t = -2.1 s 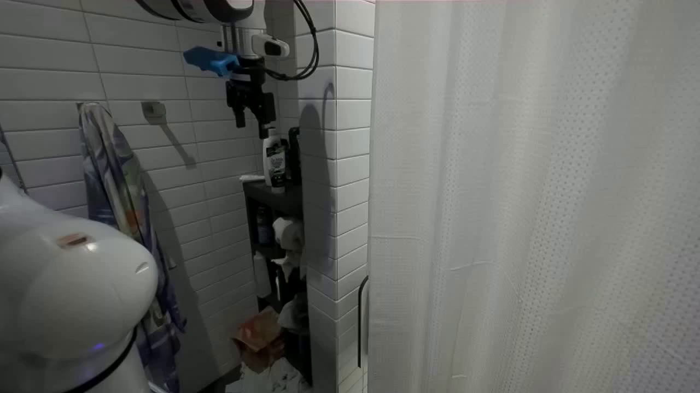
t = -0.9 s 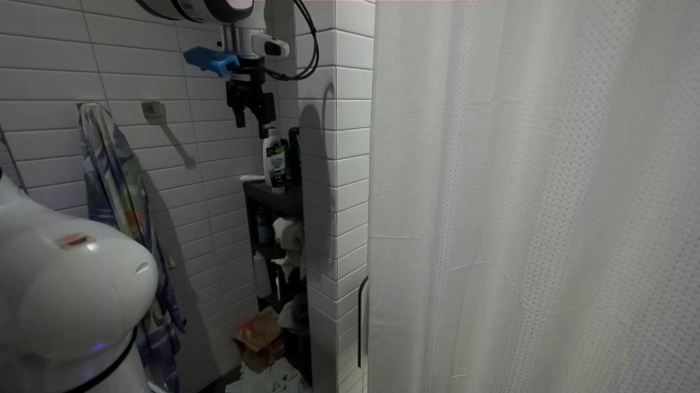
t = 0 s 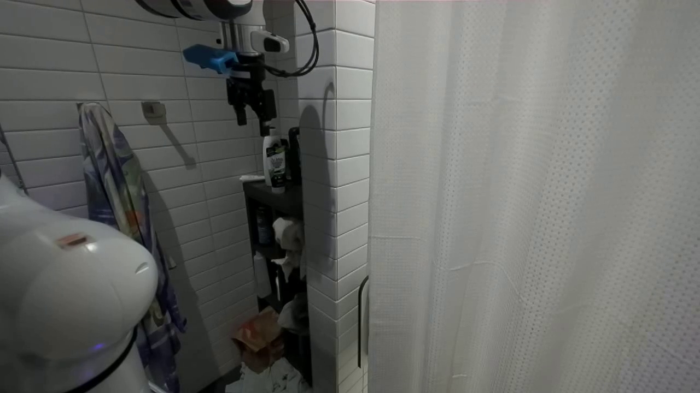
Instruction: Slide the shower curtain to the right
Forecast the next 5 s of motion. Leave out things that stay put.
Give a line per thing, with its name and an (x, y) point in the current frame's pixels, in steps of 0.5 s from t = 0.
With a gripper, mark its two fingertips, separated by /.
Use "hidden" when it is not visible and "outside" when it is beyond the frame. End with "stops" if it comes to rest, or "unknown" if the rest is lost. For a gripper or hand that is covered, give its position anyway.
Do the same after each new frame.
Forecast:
black robot gripper: (242, 124)/(265, 135) (234, 111)/(256, 121) (244, 72)/(264, 78) (254, 19)/(270, 22) outside outside outside outside outside outside outside

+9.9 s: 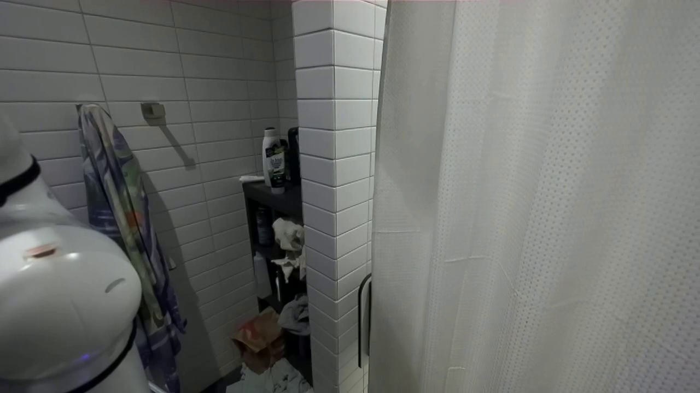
white shower curtain: (538, 198) (550, 199) (556, 202) (597, 248) (638, 294) (673, 336) (674, 352) (674, 353) (678, 353) (677, 353) hidden

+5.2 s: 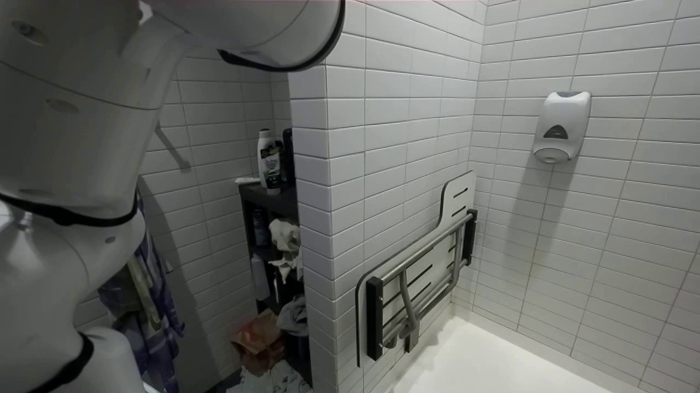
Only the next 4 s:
white shower curtain: hidden (696, 384) (682, 361) (674, 347) stops

